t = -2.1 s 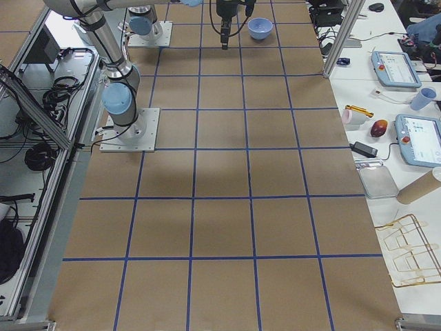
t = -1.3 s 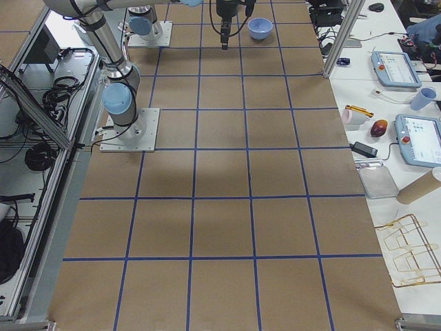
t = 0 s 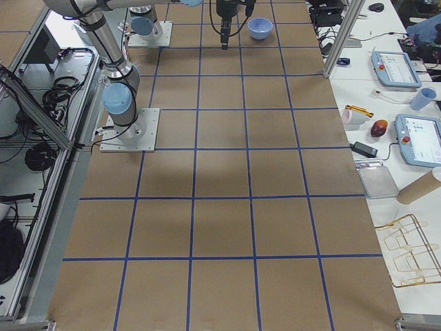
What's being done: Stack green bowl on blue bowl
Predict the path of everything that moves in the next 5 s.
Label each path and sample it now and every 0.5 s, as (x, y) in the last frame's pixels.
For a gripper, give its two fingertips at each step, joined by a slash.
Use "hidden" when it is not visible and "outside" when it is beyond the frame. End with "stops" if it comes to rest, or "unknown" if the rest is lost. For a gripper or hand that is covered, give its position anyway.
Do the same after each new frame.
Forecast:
robot's left gripper: outside outside outside outside outside outside outside outside/(224, 1) outside/(224, 3) stops

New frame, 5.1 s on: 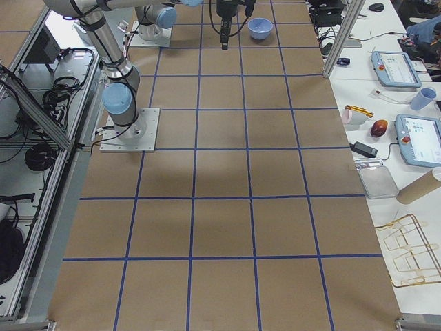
green bowl: hidden hidden hidden hidden hidden hidden hidden (258, 3) (261, 5) (264, 9) (263, 14)
robot's left gripper: (224, 2)/(224, 5) (223, 4)/(223, 5) (223, 4)/(223, 5) (223, 3)/(223, 4) (224, 1)/(223, 2) outside (238, 0)/(238, 1) (249, 2)/(249, 3) (255, 7)/(255, 7) (256, 12)/(257, 13) (256, 15)/(256, 15)

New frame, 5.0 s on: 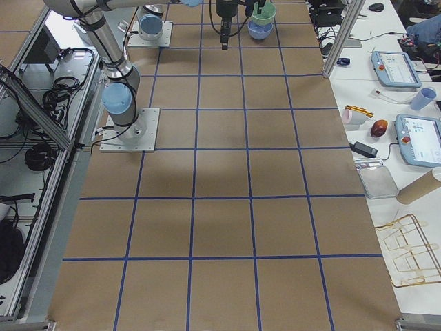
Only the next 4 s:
green bowl: (263, 14) (262, 19) (261, 24) stops
robot's left gripper: (256, 15)/(256, 15) (255, 17)/(256, 18) (255, 17)/(255, 18) (254, 11)/(257, 15) (255, 3)/(257, 9) outside/(251, 2) outside outside outside

